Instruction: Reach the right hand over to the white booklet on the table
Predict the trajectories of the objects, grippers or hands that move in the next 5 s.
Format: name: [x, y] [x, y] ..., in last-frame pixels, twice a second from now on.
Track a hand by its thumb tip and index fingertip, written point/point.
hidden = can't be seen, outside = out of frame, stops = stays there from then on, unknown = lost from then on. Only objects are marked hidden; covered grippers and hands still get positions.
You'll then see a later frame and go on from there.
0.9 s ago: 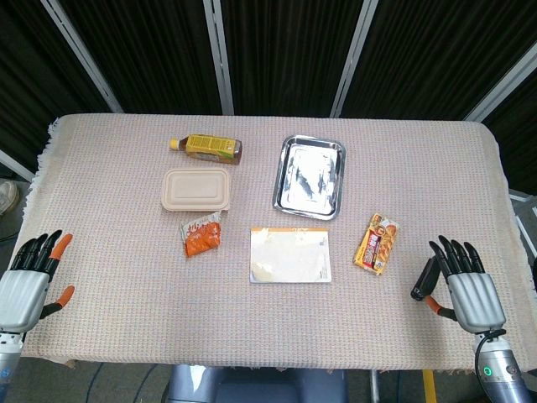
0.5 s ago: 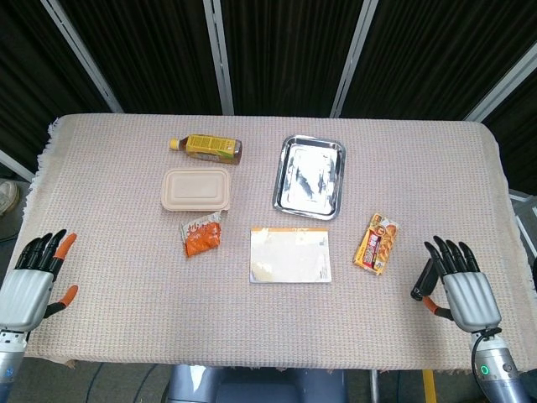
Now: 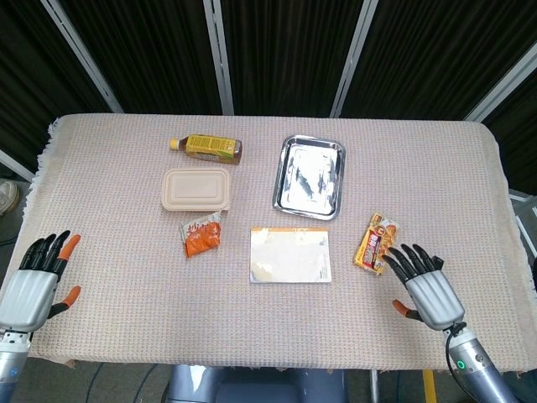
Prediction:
black stapler: [426, 279] [426, 279] [426, 279] [426, 279] [426, 279] [426, 279] [428, 280] [425, 279] [406, 275] [370, 268] [322, 270]
left robot hand: [78, 288]/[79, 236] [83, 288]/[85, 237] [89, 289]/[92, 238] [92, 290]/[97, 240] [92, 290]/[97, 240] [94, 291]/[98, 241] [94, 291]/[99, 242] [94, 291]/[100, 241] [94, 290]/[99, 241] [93, 290]/[99, 240] [86, 288]/[90, 237]
right robot hand: [394, 302]/[383, 256] [400, 296]/[387, 253] [420, 293]/[406, 251] [438, 298]/[425, 256] [432, 296]/[418, 256] [426, 294]/[410, 259] [425, 293]/[415, 268] [419, 289]/[412, 269] [400, 285]/[391, 266] [364, 280]/[351, 261] [314, 283]/[298, 264]

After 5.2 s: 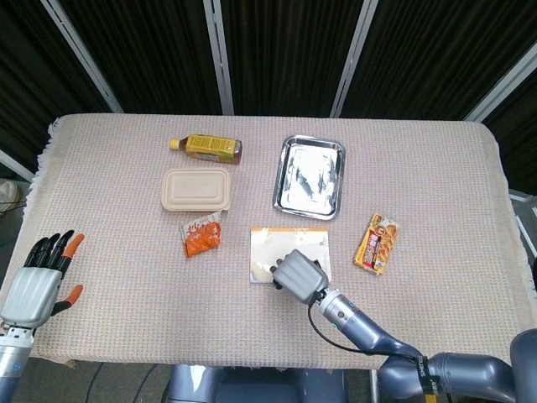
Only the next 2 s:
black stapler: [297, 275] [287, 265] [285, 259] stops
right robot hand: [287, 288]/[271, 270] [276, 279]/[261, 260] [275, 272]/[259, 251] [280, 269]/[260, 241] [285, 266]/[263, 230]

